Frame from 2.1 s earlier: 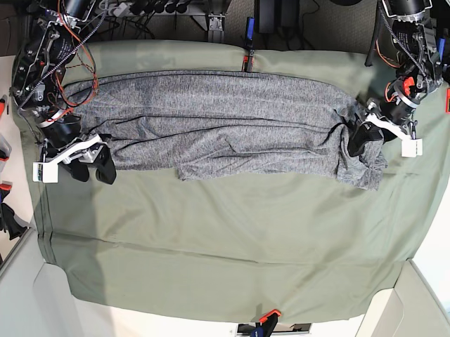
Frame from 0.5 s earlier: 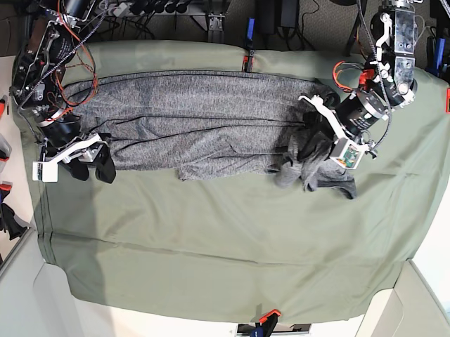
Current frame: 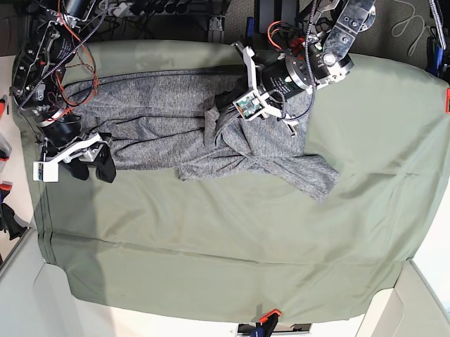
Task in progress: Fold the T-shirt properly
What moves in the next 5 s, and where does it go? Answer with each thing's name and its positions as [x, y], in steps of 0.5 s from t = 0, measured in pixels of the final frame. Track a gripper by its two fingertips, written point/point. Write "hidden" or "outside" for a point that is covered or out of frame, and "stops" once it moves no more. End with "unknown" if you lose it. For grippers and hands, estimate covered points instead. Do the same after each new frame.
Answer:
grey heathered T-shirt: [188, 124] [188, 124] [188, 124] [188, 124] [188, 124] [188, 124] [188, 124] [188, 124] [186, 124] [181, 122] [175, 120]
robot's left gripper: [227, 116]/[225, 113] [231, 120]/[218, 102] [273, 167]/[255, 151] [325, 168]/[309, 159] [328, 176]/[314, 168] [308, 173]/[308, 173] [331, 183]/[315, 169] [305, 164]/[301, 159] [294, 193]/[293, 191] [271, 162]/[270, 160] [241, 132]/[240, 130]
robot's right gripper: [104, 188]/[83, 185] [105, 189]/[83, 186] [155, 184]/[134, 185] [254, 158]/[231, 177] [245, 163]/[222, 180] [202, 186]/[177, 197] [186, 190]/[161, 199] [187, 190]/[161, 199] [187, 176]/[162, 185] [164, 180]/[139, 185] [154, 189]/[139, 191]

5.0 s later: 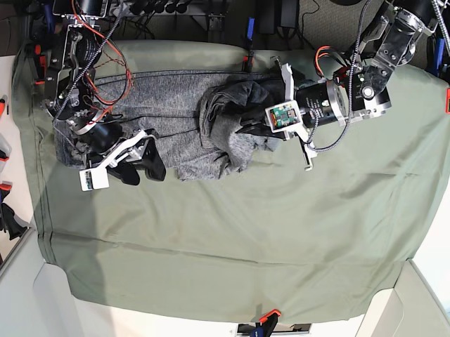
robot's left gripper: [241, 132]/[240, 130] [241, 134]/[240, 131] [240, 142]/[239, 139] [258, 163]/[257, 161] [253, 160]/[252, 158] [260, 161]/[259, 159] [249, 175]/[248, 173] [258, 186]/[242, 162] [274, 185]/[259, 158] [316, 165]/[297, 144] [296, 161]/[276, 141]
robot's right gripper: [154, 189]/[134, 191] [227, 214]/[227, 214] [256, 186]/[256, 186] [231, 195]/[231, 195] [228, 214]/[228, 214] [235, 178]/[235, 178] [249, 164]/[249, 164] [246, 157]/[246, 157] [191, 182]/[191, 182] [75, 172]/[74, 172] [71, 161]/[52, 156]

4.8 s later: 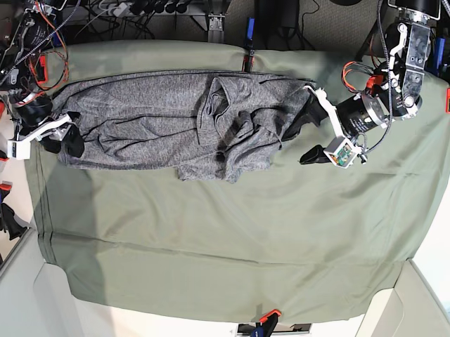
grey heathered T-shirt: [176, 121] [176, 121] [175, 121] [175, 121] [180, 123] [206, 123] [238, 123] stops
robot's left gripper: [307, 163]/[288, 142] [294, 156]/[274, 137] [265, 147]/[246, 126] [259, 144]/[239, 126] [267, 170]/[245, 149] [336, 166]/[314, 150] [348, 160]/[326, 145] [340, 148]/[319, 133] [257, 110]/[251, 100] [273, 118]/[267, 110] [299, 129]/[293, 122]
robot's right gripper: [74, 164]/[56, 160] [62, 159]/[43, 154] [74, 149]/[58, 141] [84, 151]/[71, 145] [78, 159]/[77, 159] [217, 164]/[217, 165] [301, 143]/[292, 149] [302, 176]/[281, 191] [211, 211]/[211, 211] [223, 181]/[223, 181] [227, 188]/[227, 188]

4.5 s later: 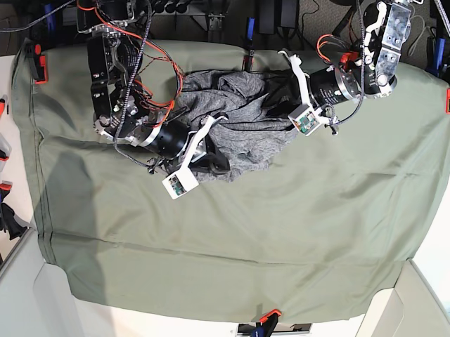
grey heathered T-shirt: [235, 122] [237, 122] [239, 122] [241, 123] [242, 128] [244, 133] [247, 142] [257, 164] [272, 160] [278, 150] [278, 149]
robot's left gripper: [273, 118]/[267, 110] [299, 129]/[293, 122] [292, 102]/[287, 94] [297, 82]/[292, 73] [271, 75]/[267, 66] [270, 104]/[265, 96] [293, 145]/[287, 139] [294, 190]/[288, 186] [334, 178]/[328, 173] [343, 177]/[337, 171] [316, 163]/[310, 158]
robot's right gripper: [223, 181]/[223, 181] [227, 188]/[227, 188] [241, 207]/[241, 207] [218, 205]/[218, 205] [218, 203]/[218, 203] [218, 197]/[218, 197] [217, 197]/[217, 197] [216, 196]/[216, 196] [239, 156]/[239, 156] [239, 171]/[239, 171] [253, 186]/[253, 186]

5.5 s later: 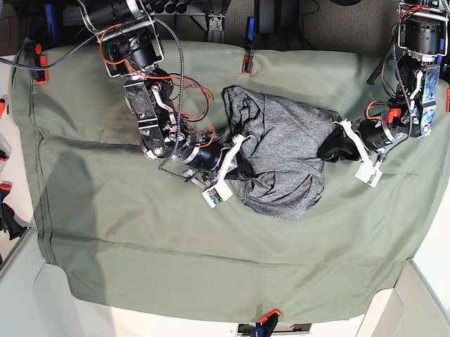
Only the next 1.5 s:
robot's left gripper: [328, 157]/[323, 154] [353, 173]/[347, 169] [384, 102]/[378, 98] outside
robot's right gripper: [248, 184]/[248, 184] [244, 200]/[244, 200] [172, 131]/[172, 131] [133, 33]/[133, 33]

